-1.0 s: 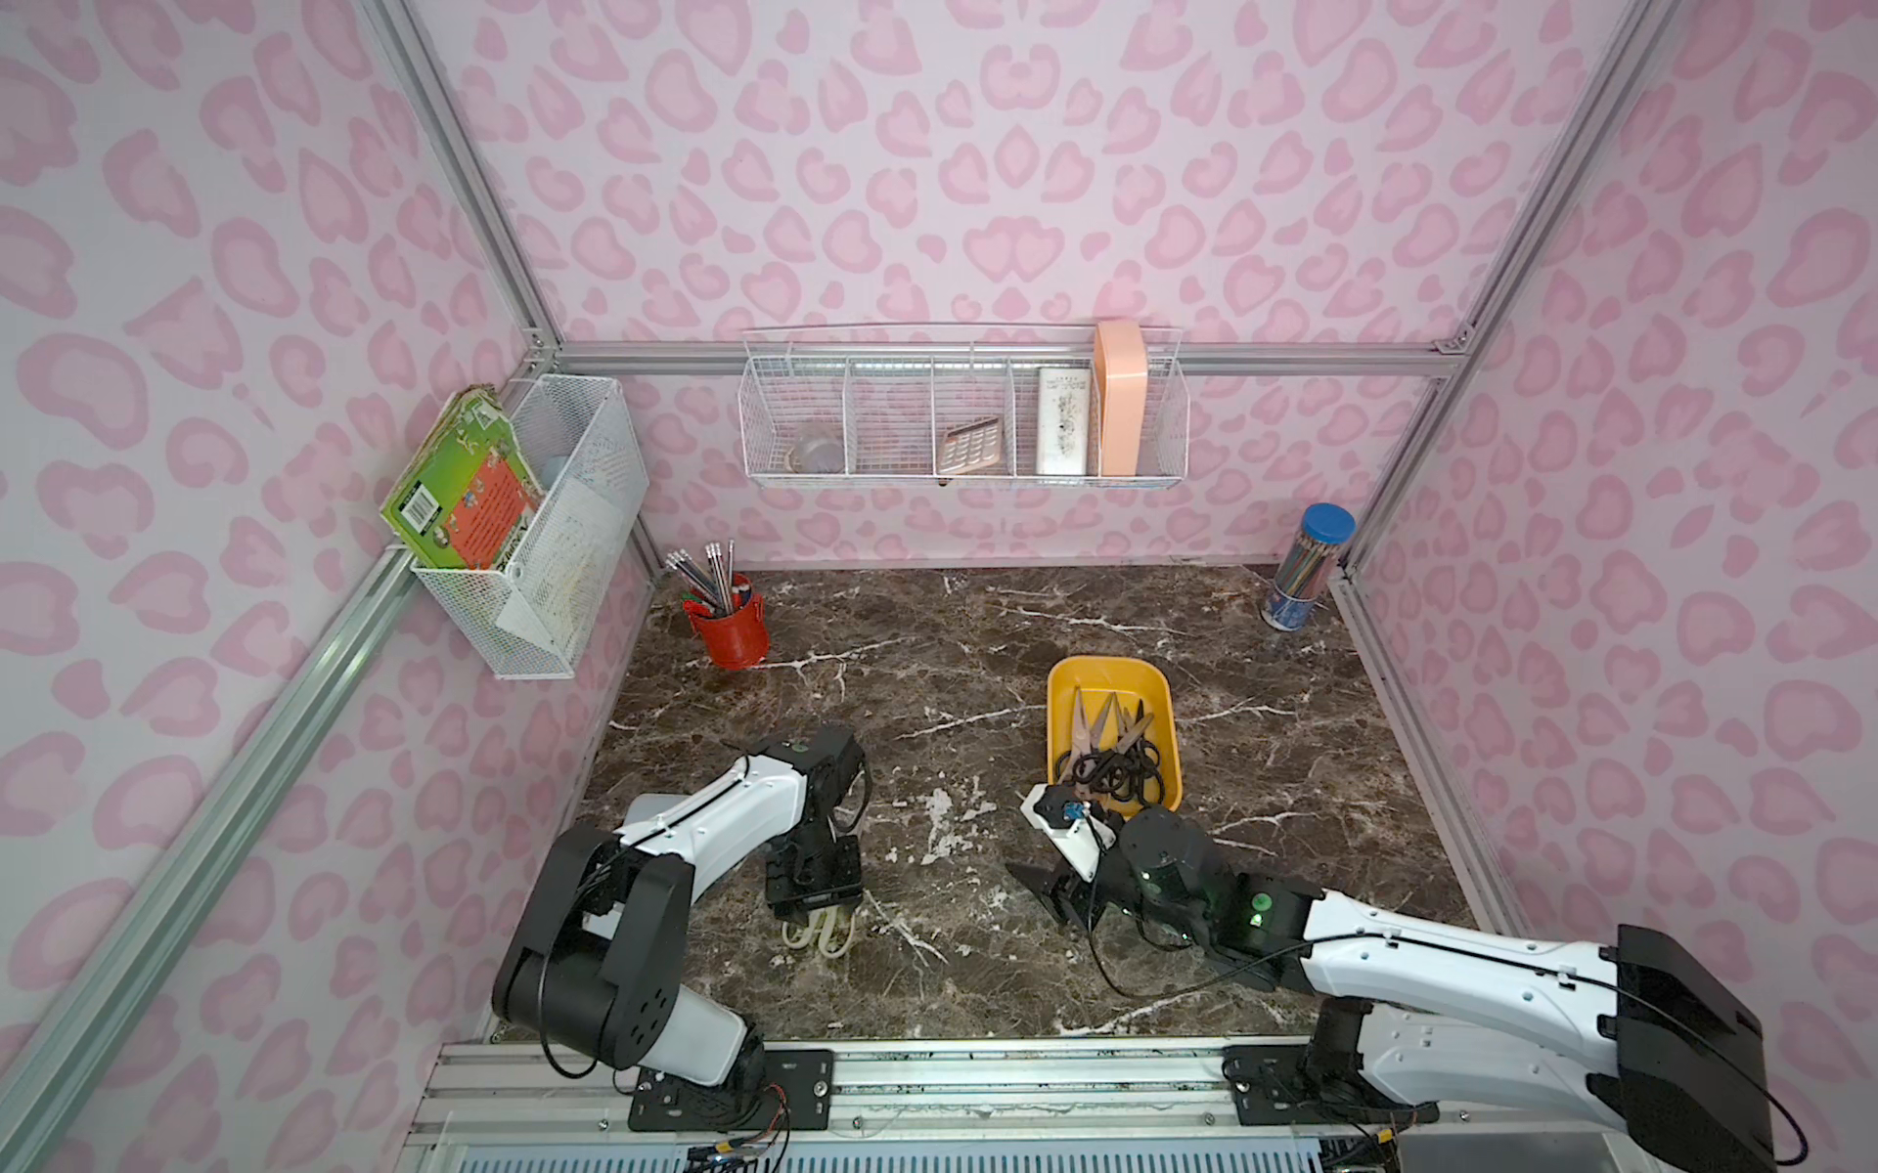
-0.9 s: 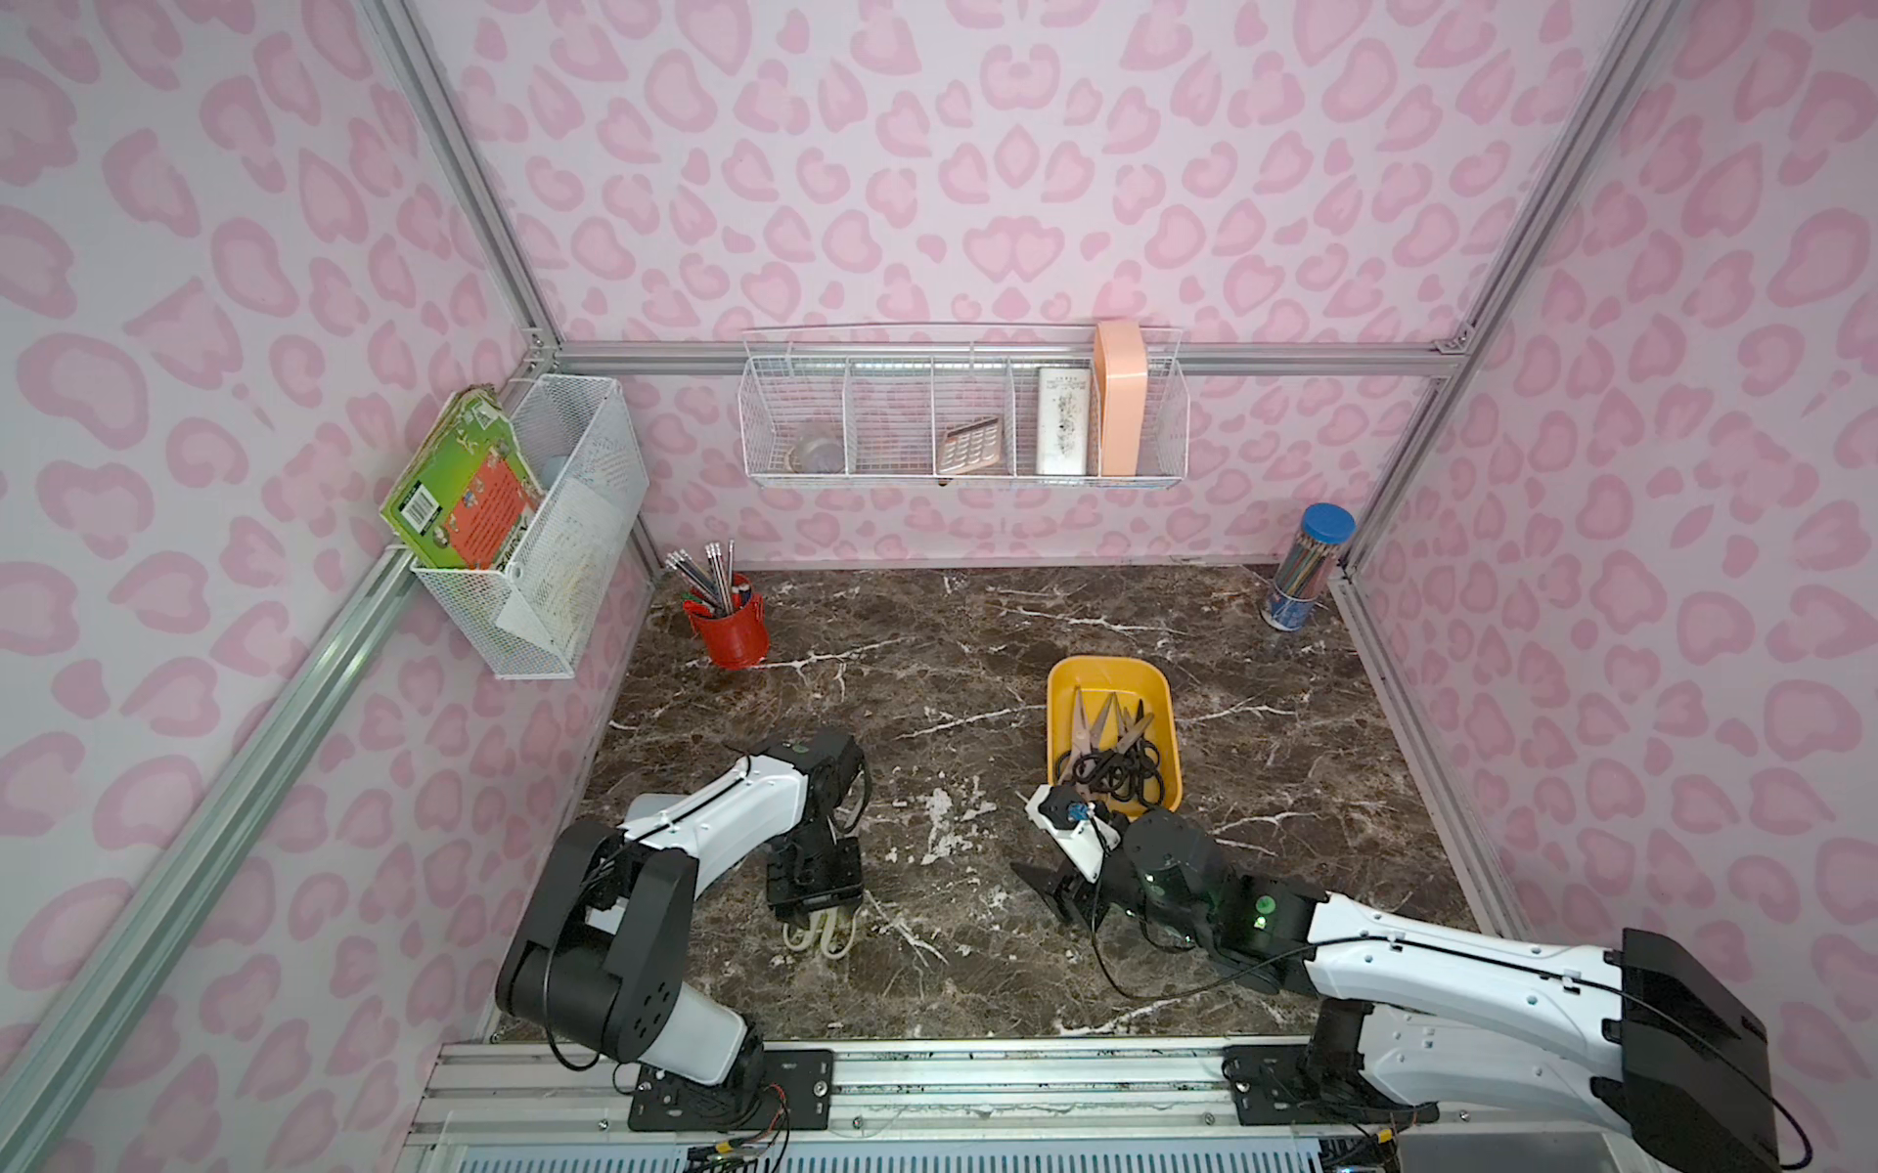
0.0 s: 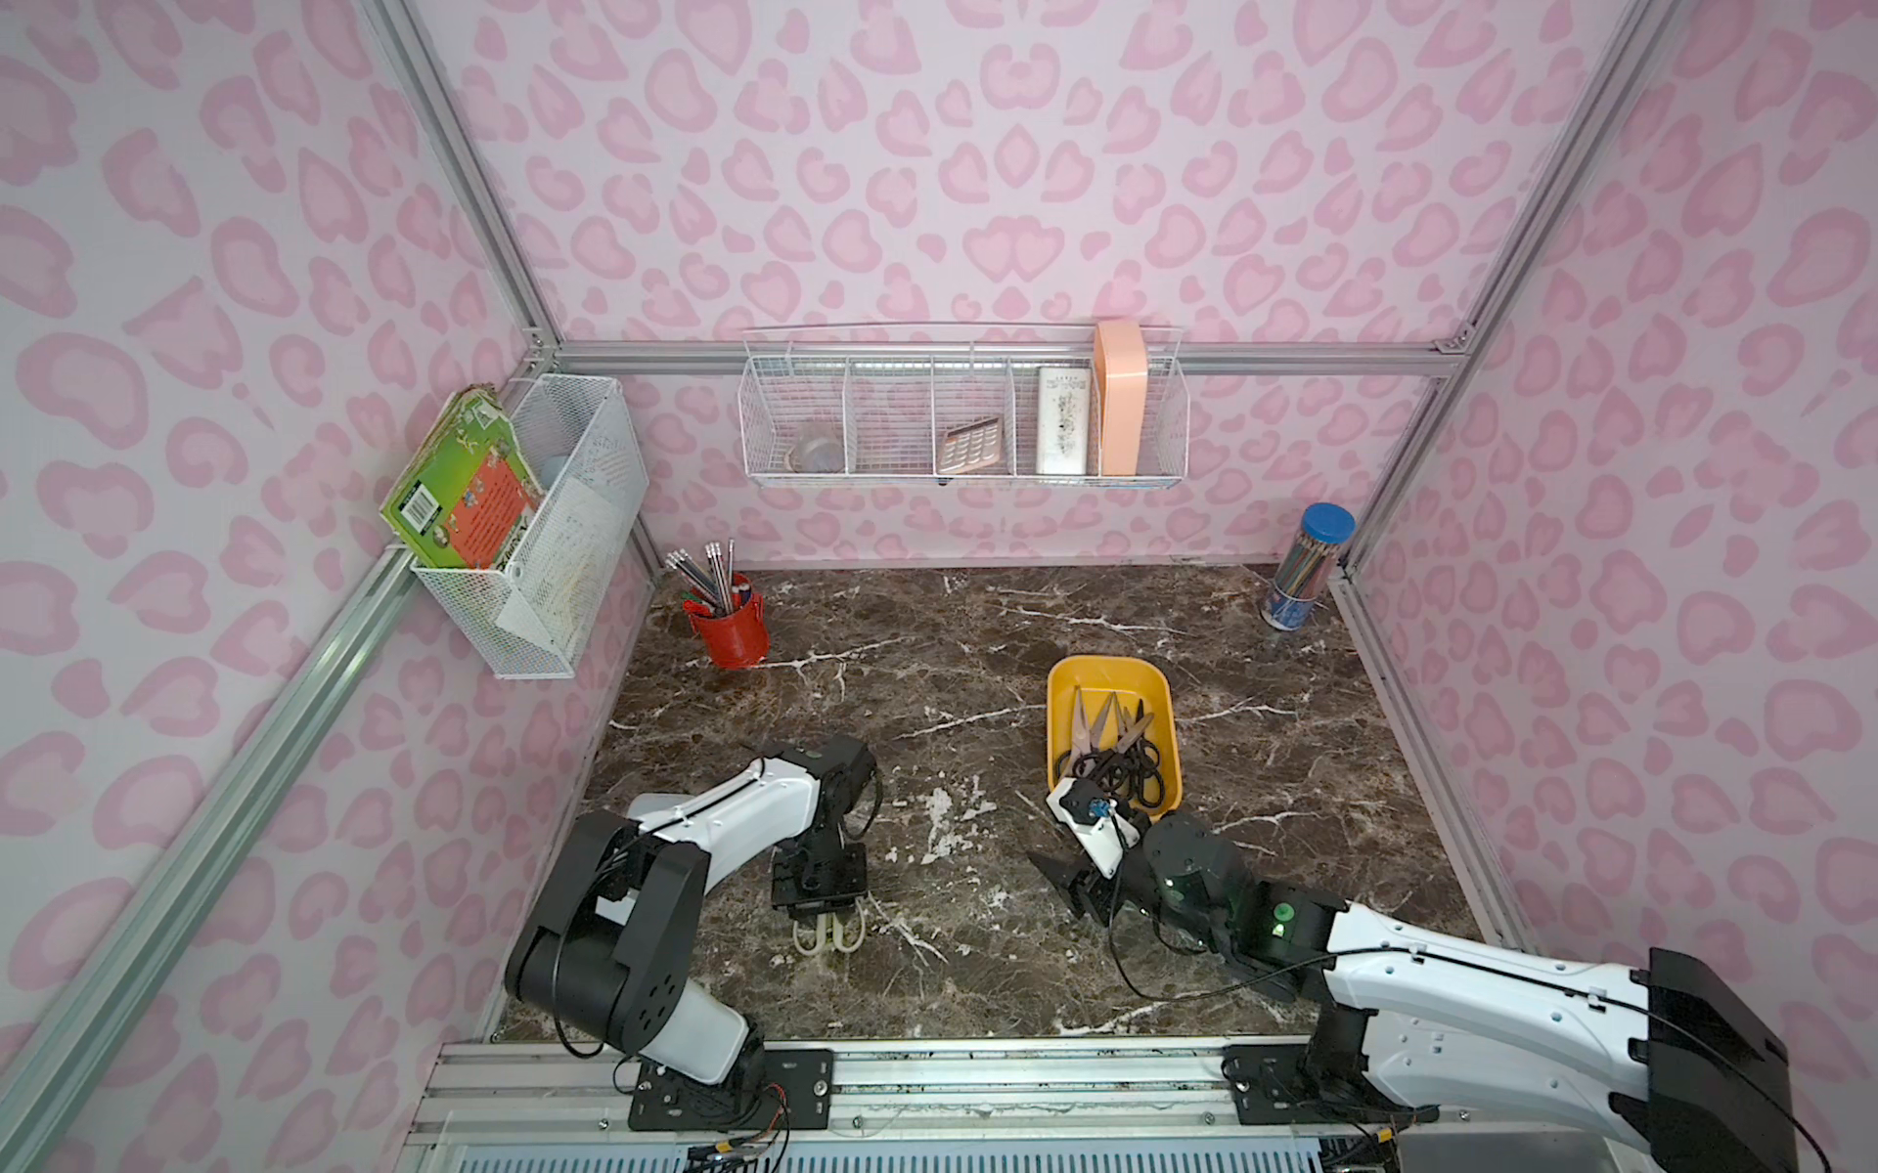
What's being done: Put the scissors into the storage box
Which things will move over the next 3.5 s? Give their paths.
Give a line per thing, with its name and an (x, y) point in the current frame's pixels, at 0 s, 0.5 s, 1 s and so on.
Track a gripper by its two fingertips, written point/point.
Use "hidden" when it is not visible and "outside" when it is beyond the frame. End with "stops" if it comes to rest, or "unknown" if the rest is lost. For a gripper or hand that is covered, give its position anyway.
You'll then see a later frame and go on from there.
cream-handled scissors: (830, 912) (845, 862) (957, 778) (1076, 750) (1103, 759) stops
robot's left gripper: (818, 922)/(841, 919) (834, 868)/(859, 868) (948, 767)/(974, 770) (1082, 753)/(1106, 756) (1101, 769)/(1125, 769) (1091, 726)/(1134, 725) (827, 721)/(891, 730) (709, 763)/(787, 755)
robot's right gripper: (1029, 852)/(1067, 805) (1040, 837)/(1080, 791) (1153, 733)/(1210, 716) (1196, 743)/(1253, 736) (1199, 753)/(1255, 745) (1201, 733)/(1259, 725) (1211, 715)/(1271, 711) (1251, 717)/(1318, 720)

